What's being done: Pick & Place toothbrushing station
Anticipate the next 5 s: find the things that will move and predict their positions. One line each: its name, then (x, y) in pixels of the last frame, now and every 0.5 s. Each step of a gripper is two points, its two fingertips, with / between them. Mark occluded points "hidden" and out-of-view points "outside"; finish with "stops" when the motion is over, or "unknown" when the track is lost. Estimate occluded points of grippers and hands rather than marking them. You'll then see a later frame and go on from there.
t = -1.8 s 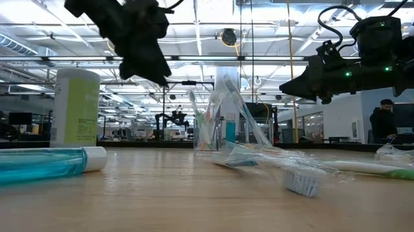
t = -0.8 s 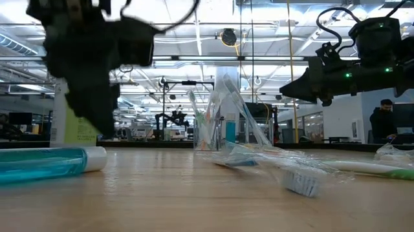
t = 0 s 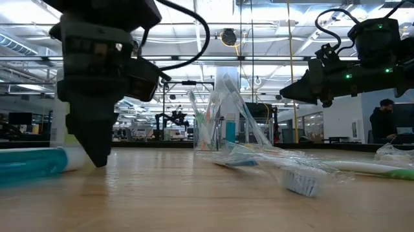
blue mouthwash bottle: (34, 164) (30, 164) (19, 164) (15, 164) (12, 164) (9, 165) (8, 165) (12, 165) (17, 164) stops
robot's left gripper: (102, 164)/(105, 154) (61, 167)/(68, 155) (53, 140)/(63, 124) outside/(16, 126) (13, 161)/(35, 150) (46, 156)/(59, 141) (54, 143)/(14, 127) (58, 156)/(13, 165) (76, 152)/(45, 164) (133, 61)/(101, 54) (77, 59)/(85, 32)

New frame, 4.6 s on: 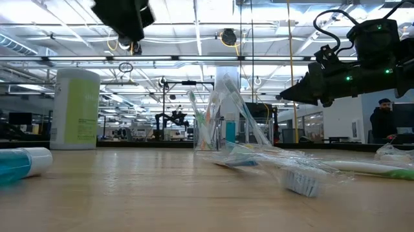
blue mouthwash bottle: (17, 164) (17, 164) (17, 164) (17, 164) (17, 165) (22, 164) (43, 164) (163, 132) (223, 83) (226, 92) (228, 101)
robot's left gripper: (141, 41)/(124, 19) (76, 69)/(85, 46) (49, 109)/(75, 88) outside/(38, 141) (6, 169)/(46, 160) (25, 166)/(44, 162) (75, 161)/(88, 158) (175, 128)/(183, 124) (222, 72)/(228, 69) (223, 90)/(230, 88) (229, 93)/(235, 91)
robot's right gripper: (281, 94)/(283, 96) (280, 89)/(283, 91) (281, 74)/(283, 75) (282, 65)/(285, 66) (282, 67)/(285, 68) stops

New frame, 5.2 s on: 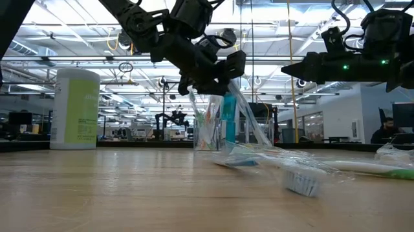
blue mouthwash bottle: (229, 104) (227, 128) (232, 131) stops
orange wrapped toothbrush: (299, 152) (299, 152) (299, 152) (299, 152) (299, 152) (299, 152) (299, 152) (294, 151) (255, 59) (249, 84) (248, 106)
robot's left gripper: (229, 92)/(235, 90) (226, 94)/(236, 91) (223, 86)/(236, 82) (193, 51)/(202, 48) (150, 27)/(154, 23) (143, 31)/(146, 28) (145, 36)/(149, 33) (145, 36)/(149, 33) (146, 36)/(150, 33) (148, 33)/(153, 30) (148, 33)/(153, 30)
robot's right gripper: (282, 69)/(285, 69) (282, 69)/(285, 69) (282, 69)/(285, 70) (277, 51)/(278, 54) (235, 46)/(236, 48) (253, 106)/(255, 108) (260, 154)/(267, 154) (266, 154)/(268, 154) (245, 48)/(245, 48) (239, 65)/(239, 65) (247, 91)/(247, 91)

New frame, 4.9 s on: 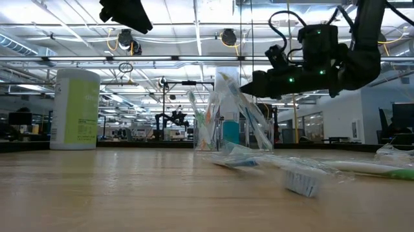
blue mouthwash bottle: (231, 131) (231, 131) (231, 131) (231, 131) (231, 131) (236, 131) (247, 131) (253, 131) stops
light green wrapped toothbrush: (201, 120) (201, 120) (201, 120) (201, 120) (201, 120) (206, 119) (215, 120) (221, 120) stops
orange wrapped toothbrush: (245, 103) (261, 117) (256, 117) (256, 117) (256, 117) (260, 113) (270, 110) (275, 113) stops
clear plastic organizer: (234, 135) (234, 135) (234, 135) (234, 135) (234, 135) (241, 135) (249, 135) (256, 135) stops
robot's left gripper: (148, 33)/(153, 30) (149, 33)/(153, 30) (150, 38)/(154, 33) (157, 50)/(162, 45) (158, 49)/(162, 45) (158, 50)/(162, 45) (158, 49)/(162, 45) (158, 50)/(162, 45) (126, 61)/(130, 54) (38, 91)/(47, 87) outside
robot's right gripper: (241, 90)/(241, 90) (266, 100)/(267, 100) (263, 74)/(265, 75) (244, 97)/(249, 98) (245, 102)/(252, 104) (243, 96)/(243, 96) (267, 94)/(268, 94) (267, 100)/(270, 100) (267, 96)/(272, 95) (267, 90)/(272, 89) (267, 79)/(272, 78)

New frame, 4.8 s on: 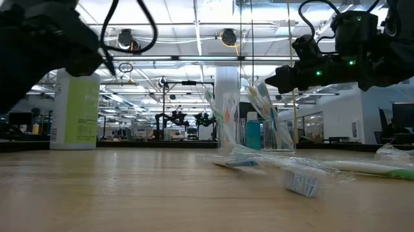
purple wrapped toothbrush: hidden hidden (6, 153) (76, 104) (184, 46) (229, 65) (231, 85) (233, 105) (234, 114) stops
robot's left gripper: outside outside outside (123, 86)/(124, 85) (183, 29)/(183, 29) (229, 60)/(229, 60) (230, 94)/(231, 93) (219, 72)/(229, 70) (185, 41)/(193, 38) (173, 47)/(178, 43) (176, 63)/(179, 57)
robot's right gripper: (267, 81)/(272, 79) (267, 79)/(272, 78) (267, 79)/(272, 78) (267, 79)/(272, 78) (267, 80)/(273, 78) (267, 79)/(273, 79) (268, 80)/(273, 79) (267, 81)/(273, 80) (276, 35)/(280, 36) (241, 13)/(240, 17) (258, 110)/(255, 113)

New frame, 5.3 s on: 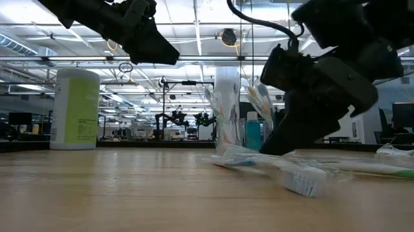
green and white wrapped toothbrush: (334, 164) (314, 146) (285, 69) (274, 56) (267, 92) (268, 102) (273, 101) (279, 100) (279, 106) (278, 111) (278, 111)
robot's right gripper: (261, 157)/(258, 160) (252, 168)/(251, 169) (236, 48)/(236, 48) (259, 28)/(259, 28) (251, 73)/(251, 73) (254, 89)/(254, 89) (259, 84)/(260, 84) (268, 70)/(270, 71) (274, 97)/(275, 97) (273, 71)/(275, 71) (260, 79)/(265, 79)

